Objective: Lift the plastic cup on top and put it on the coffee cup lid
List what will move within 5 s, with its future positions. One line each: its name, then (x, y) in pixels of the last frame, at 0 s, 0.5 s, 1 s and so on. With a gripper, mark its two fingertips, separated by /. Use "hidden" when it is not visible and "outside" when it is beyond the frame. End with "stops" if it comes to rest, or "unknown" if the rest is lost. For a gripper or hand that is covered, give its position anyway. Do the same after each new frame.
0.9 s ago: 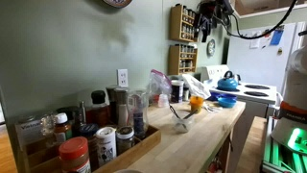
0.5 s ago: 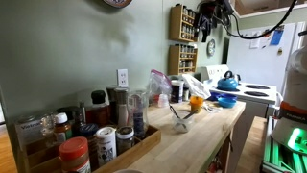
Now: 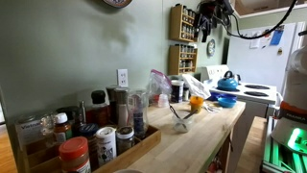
gripper: (203, 43)/(196, 38) (197, 41)/(189, 37) (191, 54)/(182, 53) (190, 65)/(181, 65) (179, 73)/(171, 73) (174, 94)/(166, 97) (172, 96)/(164, 99) (168, 97)/(160, 99) (165, 97)/(160, 99) (168, 95)/(162, 98) (168, 95)/(164, 95)

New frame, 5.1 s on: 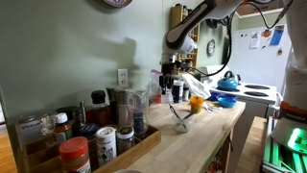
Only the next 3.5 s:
small clear plastic cup: (167, 96) (167, 92) (165, 88) (163, 80) (162, 73) (174, 63) (176, 73) (177, 74)
gripper: (168, 94)/(164, 95) (167, 91)/(165, 89) (165, 85)/(163, 85) (162, 74)/(159, 74) (164, 68)/(160, 68) (176, 59)/(171, 60) (178, 70)/(173, 70) (180, 72)/(175, 72)

